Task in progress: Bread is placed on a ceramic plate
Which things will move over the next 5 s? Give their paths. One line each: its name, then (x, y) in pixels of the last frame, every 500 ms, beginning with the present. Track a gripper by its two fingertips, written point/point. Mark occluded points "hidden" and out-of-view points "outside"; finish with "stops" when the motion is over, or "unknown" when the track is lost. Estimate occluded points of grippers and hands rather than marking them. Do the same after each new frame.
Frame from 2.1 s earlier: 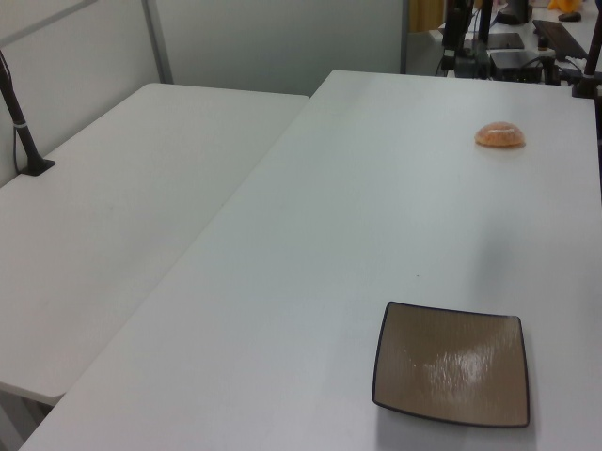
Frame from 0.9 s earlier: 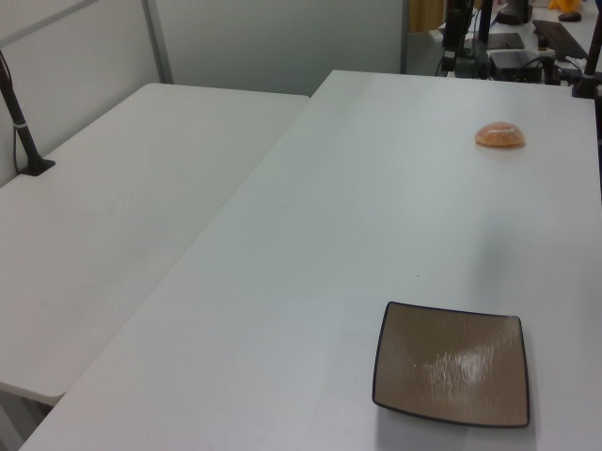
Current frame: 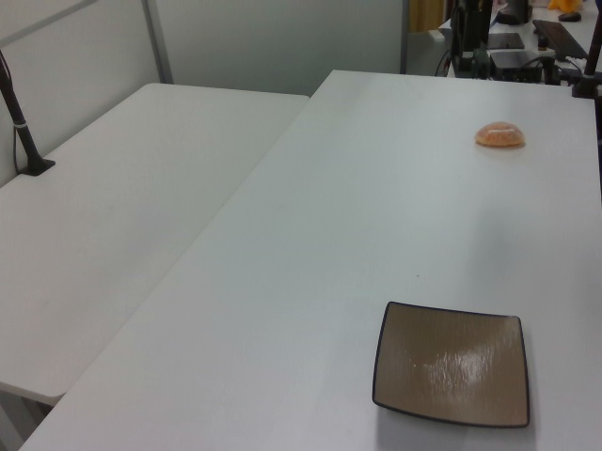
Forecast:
oval bread roll: (499, 135) (499, 135) (499, 135) (499, 135) (499, 135) (499, 135) (499, 135) (500, 136) (501, 135) (503, 129) (508, 93)
gripper: (455, 57)/(462, 72) (469, 46)/(473, 60) (487, 42)/(488, 57) (498, 67)/(499, 82) (494, 98)/(494, 114) (499, 113)/(500, 131) (499, 123)/(500, 141) (500, 127)/(503, 145) (502, 136)/(503, 144) (504, 133)/(505, 138) (509, 98)/(510, 102)

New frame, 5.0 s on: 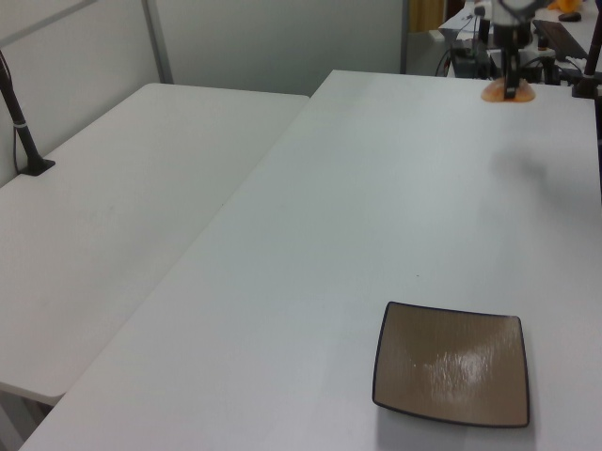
oval bread roll: (508, 91) (509, 59) (488, 78) (474, 125) (455, 204) (444, 301) (450, 351) (456, 375) stops
gripper: (509, 95)/(510, 99) (509, 64)/(511, 67) (486, 81)/(487, 84) (476, 129)/(478, 133) (457, 207)/(458, 213) (438, 309)/(437, 316) (455, 361)/(456, 370) (455, 379)/(456, 390) (453, 360)/(456, 402) (448, 345)/(450, 389) (463, 238)/(460, 275)

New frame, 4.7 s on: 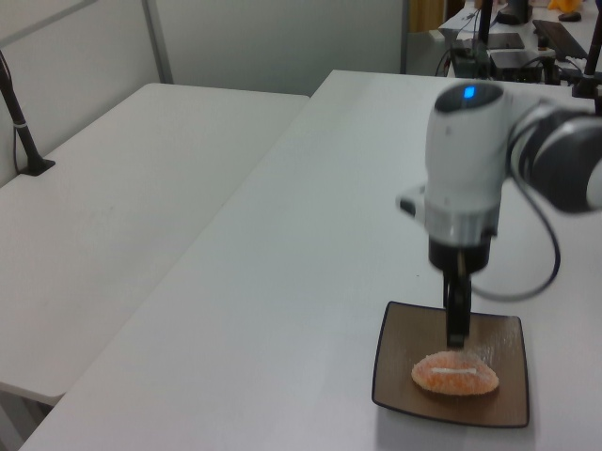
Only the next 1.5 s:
gripper: (453, 307)/(454, 349) (475, 177)/(467, 209) (485, 98)/(464, 119) (481, 70)/(467, 87)

